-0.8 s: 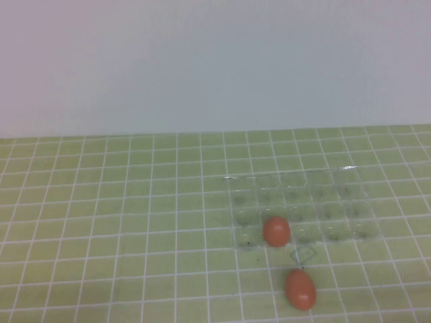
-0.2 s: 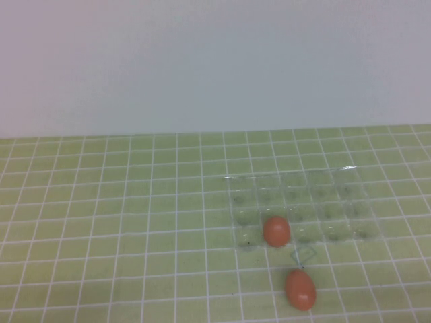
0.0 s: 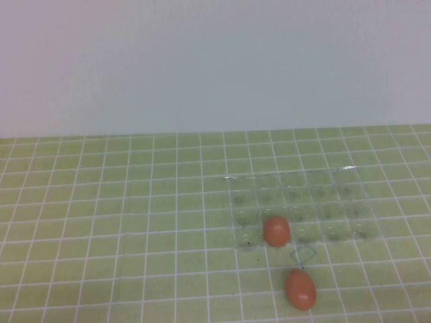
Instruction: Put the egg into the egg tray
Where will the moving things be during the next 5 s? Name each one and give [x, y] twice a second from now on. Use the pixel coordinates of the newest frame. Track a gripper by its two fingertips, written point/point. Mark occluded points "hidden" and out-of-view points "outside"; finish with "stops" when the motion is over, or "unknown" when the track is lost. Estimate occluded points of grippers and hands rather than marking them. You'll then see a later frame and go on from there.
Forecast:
robot's right gripper: outside outside outside outside outside [336, 261]/[338, 260] [290, 260]/[323, 246] [301, 270]/[329, 259] [295, 271]/[322, 263] [298, 273]/[320, 266] [294, 202]/[316, 194]

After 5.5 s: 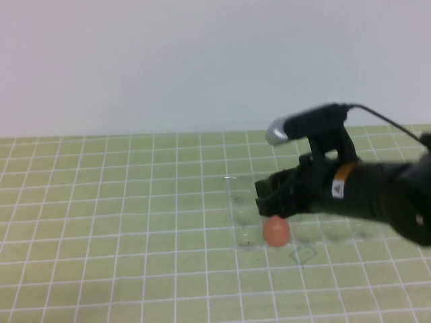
brown egg: hidden [295, 202] [302, 209] [303, 218] [302, 224] stops
brown egg: [277, 231] [277, 231] [277, 231] [275, 232] [273, 231] [272, 227] [270, 223] stops
robot's right gripper: [284, 174]/[306, 167] [307, 179]/[329, 171] [309, 188]/[331, 181] [310, 205]/[331, 198] [309, 208]/[330, 200] [308, 210]/[331, 203] [303, 212]/[334, 203] [327, 131]/[355, 122] outside outside outside

